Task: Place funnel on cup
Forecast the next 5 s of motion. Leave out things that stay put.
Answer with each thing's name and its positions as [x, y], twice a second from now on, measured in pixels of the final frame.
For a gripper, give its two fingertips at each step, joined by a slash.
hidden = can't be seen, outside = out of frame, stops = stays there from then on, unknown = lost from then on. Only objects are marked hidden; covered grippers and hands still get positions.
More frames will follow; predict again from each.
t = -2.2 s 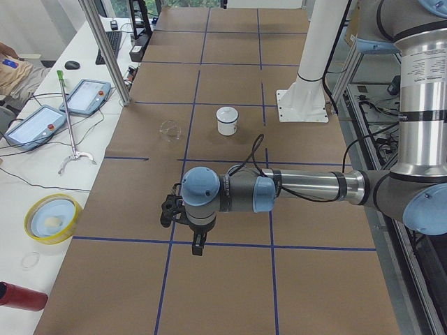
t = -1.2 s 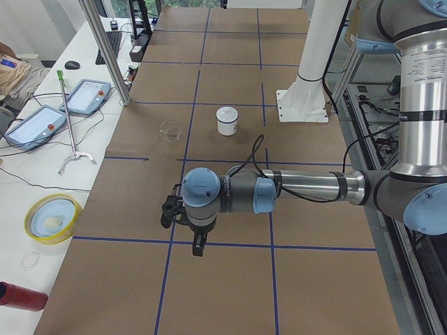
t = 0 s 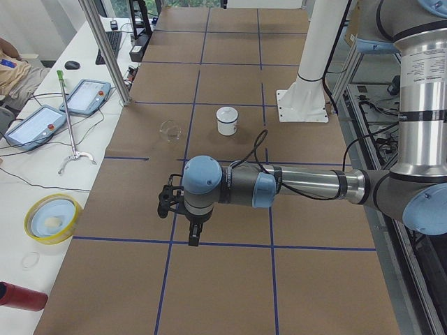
robot's left gripper: [194, 239]/[199, 212] [195, 195]/[197, 173] [208, 152]/[206, 133] [215, 120]/[210, 105] [225, 115]/[220, 102] [231, 116]/[226, 105] [231, 115]/[227, 106] [231, 114]/[227, 106] [229, 114]/[227, 108] [228, 109]/[225, 104] [229, 108]/[226, 103]

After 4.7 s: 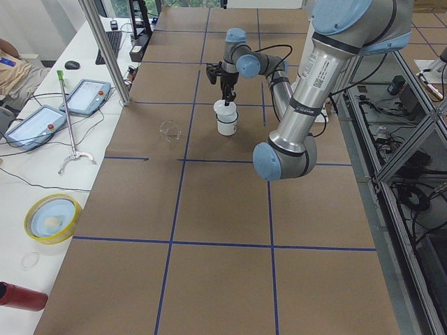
white round cup lid: [225, 107] [231, 114] [242, 132] [247, 144] [247, 147] stops
robot's left gripper: [227, 106]/[224, 101] [233, 113]/[230, 108] [248, 136]/[245, 131] [249, 144]/[247, 139] [249, 147]/[246, 143] [249, 149]/[245, 139] [236, 143]/[229, 129] [217, 136]/[208, 121] [189, 130]/[178, 115] [173, 131]/[162, 117] [173, 131]/[163, 118]

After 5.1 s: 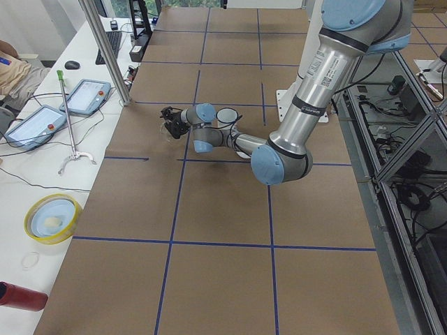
clear funnel: [170, 130] [170, 130] [174, 117] [179, 103] [195, 103] [211, 103] [224, 104] [225, 107] [227, 110] stops
robot's left gripper: [172, 131]/[162, 118] [168, 128]/[161, 119] [160, 114]/[160, 113] [173, 94]/[172, 93] [194, 87]/[194, 86] [208, 95]/[208, 95] [217, 100]/[217, 99] [219, 103]/[218, 102] [221, 107]/[220, 107] stops

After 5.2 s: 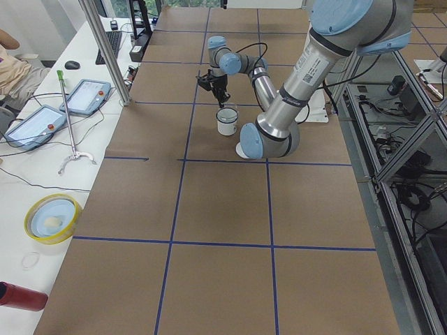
robot's left gripper: [222, 108]/[222, 108] [222, 109]/[222, 109] [224, 111]/[220, 108] [224, 108]/[215, 100] [206, 117]/[203, 104] [195, 174]/[198, 157] [204, 233]/[208, 209] [206, 243]/[212, 218] [207, 254]/[211, 227] [206, 253]/[206, 226] [205, 254]/[206, 226]

